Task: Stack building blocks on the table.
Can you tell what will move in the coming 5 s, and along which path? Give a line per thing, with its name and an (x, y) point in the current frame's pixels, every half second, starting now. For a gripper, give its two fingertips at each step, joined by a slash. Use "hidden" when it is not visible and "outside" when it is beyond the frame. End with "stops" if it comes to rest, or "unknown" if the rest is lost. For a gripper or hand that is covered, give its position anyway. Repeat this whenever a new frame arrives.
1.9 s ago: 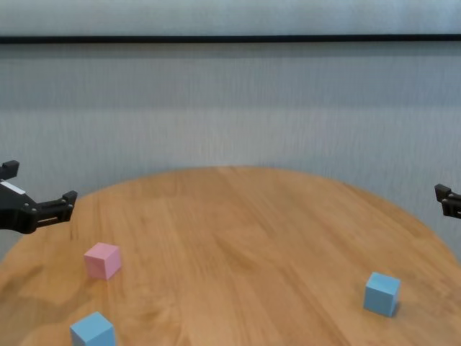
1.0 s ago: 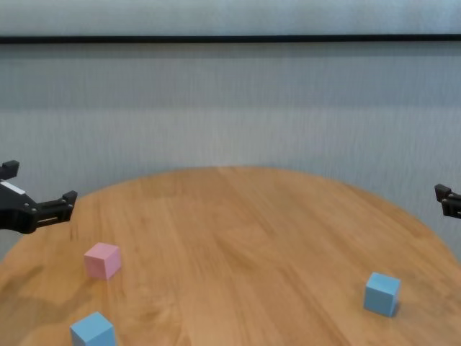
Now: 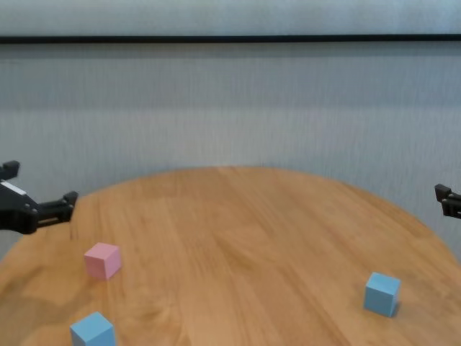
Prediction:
robot's left gripper: (20, 166)/(73, 197) (23, 199)/(70, 232) (50, 245)/(86, 285) (88, 280)/(118, 327) (95, 286)/(128, 330) (89, 290)/(125, 331) (80, 289)/(117, 328) (73, 288)/(110, 325) (70, 292)/(108, 324) (67, 294)/(106, 325) (71, 296)/(104, 322)

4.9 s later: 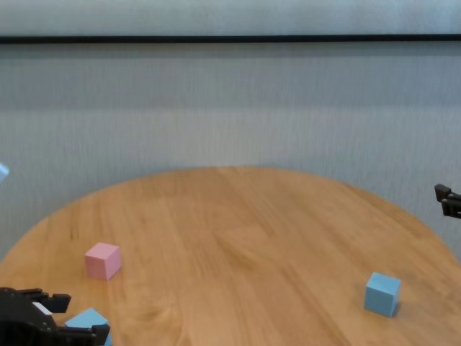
light blue cube: (89, 332) (83, 326) (80, 324) (83, 321) (110, 288) (147, 264) (184, 257) (204, 268) (212, 271) (221, 274) (222, 278)
robot's left gripper: (70, 295)/(105, 323) (76, 299)/(100, 318) (79, 302)/(95, 314) (85, 295)/(100, 308) (110, 265)/(125, 278) (148, 236)/(163, 250) (186, 233)/(200, 248) (207, 246)/(220, 261) (214, 249)/(227, 263) (223, 252)/(235, 266) (225, 255)/(238, 272)

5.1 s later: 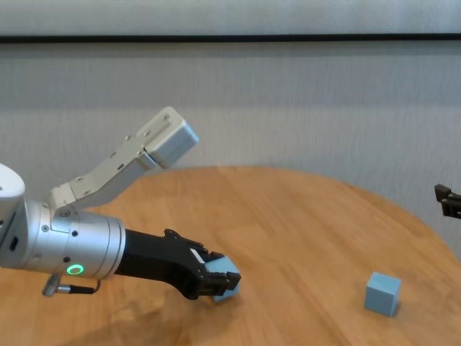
robot's left gripper: (225, 254)/(239, 272) (226, 246)/(248, 274) (207, 179)/(242, 207) (116, 89)/(165, 106) (92, 73)/(144, 90) (96, 77)/(148, 93) (98, 78)/(149, 95) stops
robot's right gripper: (435, 190)/outside (435, 190)/outside (435, 190)/outside (434, 190)/outside (417, 207)/outside (393, 259)/(436, 226) (373, 276)/(412, 243) (364, 285)/(400, 251) (361, 286)/(396, 257) (359, 286)/(393, 262) (358, 292)/(393, 268)

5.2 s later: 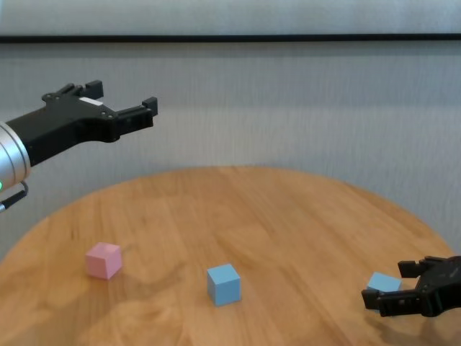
light blue cube: (382, 294) (382, 294) (382, 294) (382, 294) (369, 282) (318, 254) (254, 247) (230, 263) (227, 261) (225, 259) (223, 261)
robot's right gripper: (358, 294)/(392, 270) (357, 298)/(390, 272) (358, 297)/(388, 273) (363, 292)/(383, 276) (359, 281)/(372, 270) (301, 251)/(315, 239) (238, 248)/(254, 236) (213, 261)/(231, 250) (211, 257)/(229, 248) (209, 256)/(227, 246) (207, 258)/(225, 249)

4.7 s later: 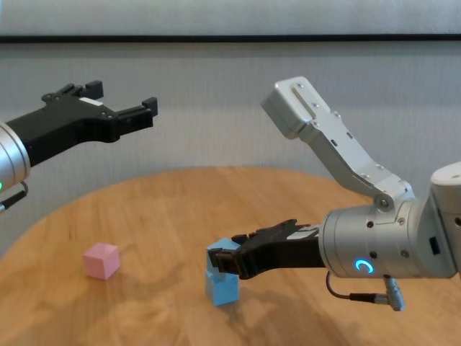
robot's left gripper: (99, 79)/(150, 96) (99, 79)/(150, 96) (99, 79)/(150, 96) (99, 79)/(150, 96) (99, 80)/(150, 96) (99, 80)/(150, 96) (99, 79)/(150, 96) (100, 80)/(151, 97) (98, 99)/(149, 112) (99, 146)/(153, 160) (101, 191)/(153, 211)
robot's right gripper: (209, 256)/(226, 247) (206, 260)/(224, 251) (204, 262)/(222, 253) (203, 261)/(221, 253) (199, 263)/(224, 251) (191, 263)/(231, 244) (205, 224)/(252, 203) (270, 175)/(317, 156) (300, 167)/(347, 148) (294, 168)/(341, 149) (291, 168)/(339, 149)

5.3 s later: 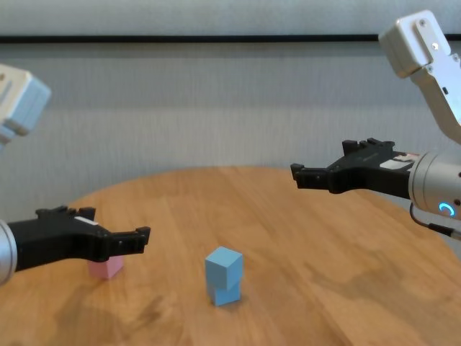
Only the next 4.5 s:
robot's left gripper: (92, 206)/(144, 224) (86, 217)/(136, 232) (87, 217)/(134, 233) (81, 226)/(128, 240) (81, 233)/(127, 247) (80, 236)/(126, 250) (77, 242)/(123, 256) (78, 245)/(122, 258) (83, 246)/(117, 255) (89, 244)/(110, 250)

